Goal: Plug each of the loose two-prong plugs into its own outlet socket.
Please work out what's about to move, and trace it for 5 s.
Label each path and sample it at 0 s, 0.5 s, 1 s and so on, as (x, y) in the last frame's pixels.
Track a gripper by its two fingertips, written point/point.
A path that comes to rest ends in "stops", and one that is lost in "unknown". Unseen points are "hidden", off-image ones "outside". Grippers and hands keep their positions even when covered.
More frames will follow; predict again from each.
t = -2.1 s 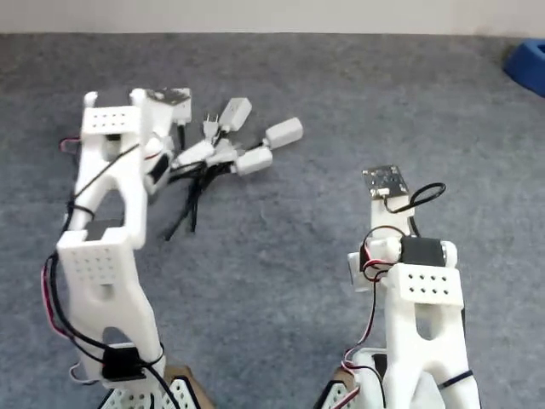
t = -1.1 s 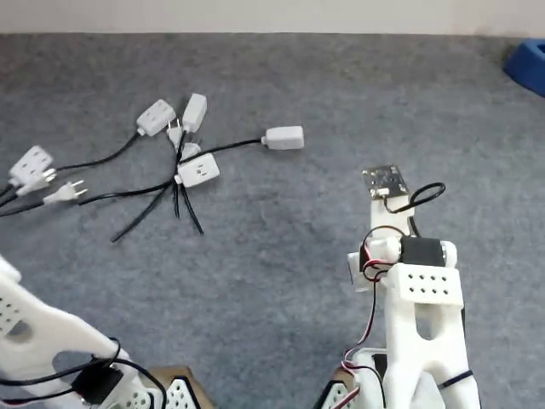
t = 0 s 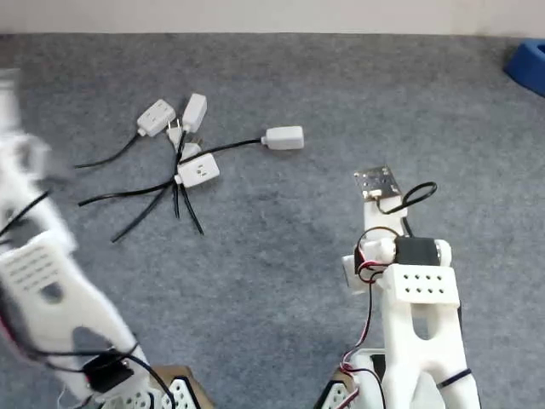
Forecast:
white outlet socket with black cord: (193, 116) hidden (193, 116) (193, 116) (193, 116) (193, 116) (193, 116) (204, 117) hidden hidden hidden
white outlet socket with black cord: (153, 120) hidden hidden hidden hidden hidden hidden hidden hidden hidden (71, 107)
left gripper: (21, 177)/(66, 177) (167, 169)/(210, 213) (158, 179)/(200, 231) (154, 174)/(191, 216) (150, 167)/(182, 193) (151, 164)/(181, 185) (157, 169)/(192, 201) (155, 177)/(168, 189) (120, 176)/(135, 180) (77, 172)/(102, 173) (34, 168)/(68, 167)

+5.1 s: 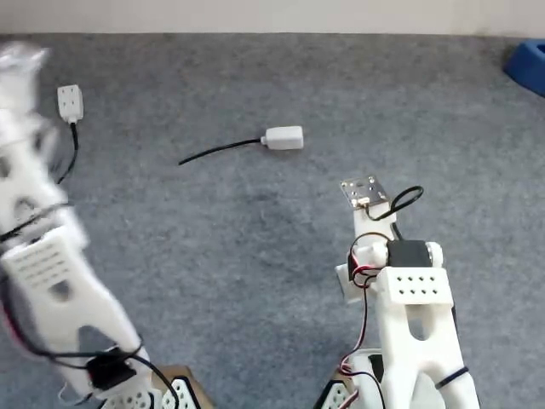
white outlet socket with black cord: (280, 139) (280, 139) (280, 139) (280, 139) (280, 138) hidden hidden hidden (228, 193) hidden hidden
left gripper: (26, 167)/(61, 165) (153, 151)/(183, 170) (180, 164)/(198, 184) (169, 170)/(177, 179) (152, 161)/(164, 173) (194, 141)/(211, 160) (260, 140)/(276, 162) (243, 166)/(254, 192) (215, 203)/(223, 234) (217, 256)/(227, 281) (225, 274)/(234, 298)

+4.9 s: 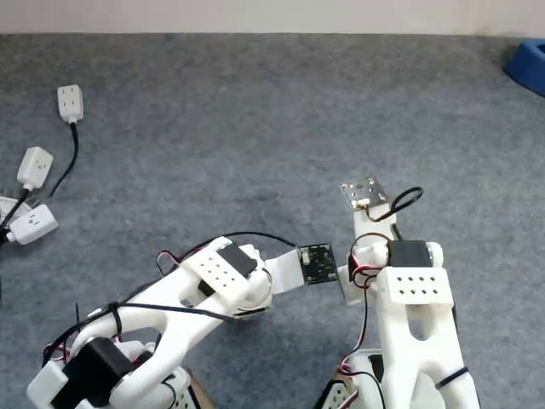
white outlet socket with black cord: hidden hidden (222, 279) (222, 279) (223, 276) (223, 274) (213, 255) (203, 240) (205, 247) (205, 246) (204, 239)
left gripper: (225, 274)/(235, 298) (214, 260)/(225, 285) (191, 245)/(205, 271) (184, 253)/(198, 278) (193, 259)/(208, 284) (203, 266)/(217, 289) (197, 249)/(210, 272) (182, 229)/(193, 253) (167, 227)/(179, 254) (197, 233)/(209, 262) (200, 228)/(210, 257)

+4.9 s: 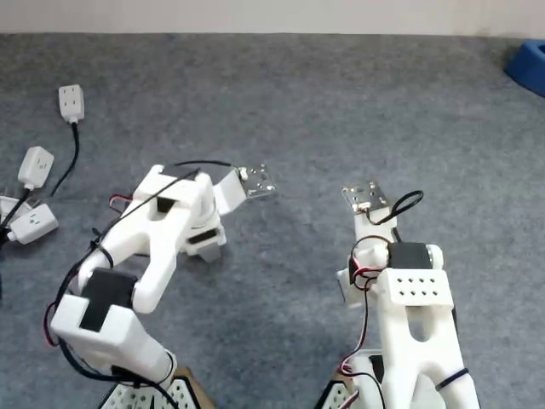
white outlet socket with black cord: (203, 241) (207, 233) (206, 238) (206, 243) (205, 235) (205, 215) (209, 225) (212, 227) (213, 225) (215, 226) (214, 216)
left gripper: (200, 230)/(211, 260) (198, 222)/(204, 245) (194, 222)/(200, 248) (191, 222)/(197, 251) (187, 212)/(193, 241) (181, 194)/(188, 219) (178, 194)/(185, 220) (196, 204)/(203, 231) (203, 212)/(211, 238) (198, 207)/(206, 234) (187, 189)/(195, 216)

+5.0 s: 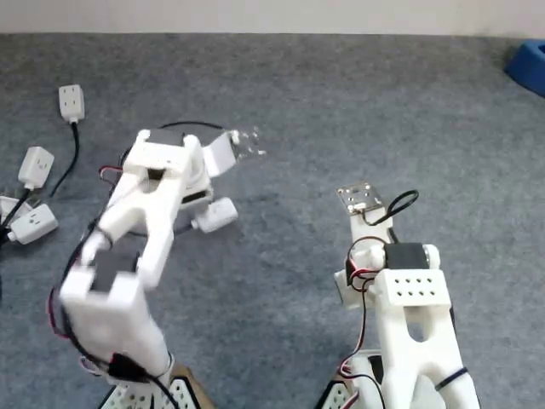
white outlet socket with black cord: (214, 216) (216, 228) (216, 228) (216, 230) (215, 232) (223, 258) (229, 246) (233, 226) (236, 214) stops
left gripper: (187, 189)/(195, 216) (175, 179)/(184, 203) (190, 208)/(198, 239) (198, 214)/(205, 245) (205, 220)/(212, 251) (216, 246)/(215, 271) (223, 233)/(224, 261) (223, 209)/(223, 236) (214, 182)/(216, 206) (196, 159)/(204, 179) (198, 186)/(204, 202)

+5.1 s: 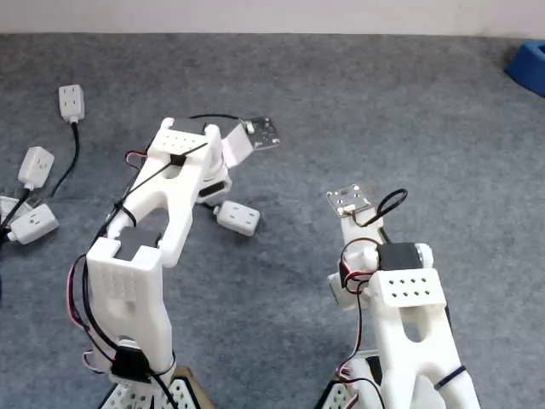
white outlet socket with black cord: (234, 217) (232, 228) (227, 247) (225, 257) (224, 264) stops
white outlet socket with black cord: (31, 226) (31, 226) (31, 226) hidden hidden hidden hidden (31, 226) (31, 226) hidden (71, 204)
white two-prong plug with black cord: (7, 206) (7, 206) (7, 206) hidden hidden hidden hidden (7, 206) (7, 206) hidden (5, 181)
left gripper: (198, 191)/(204, 206) (198, 206)/(201, 216) (194, 220)/(198, 229) (103, 192)/(117, 199) (31, 170)/(51, 176) outside outside outside outside (41, 158)/(51, 158) outside

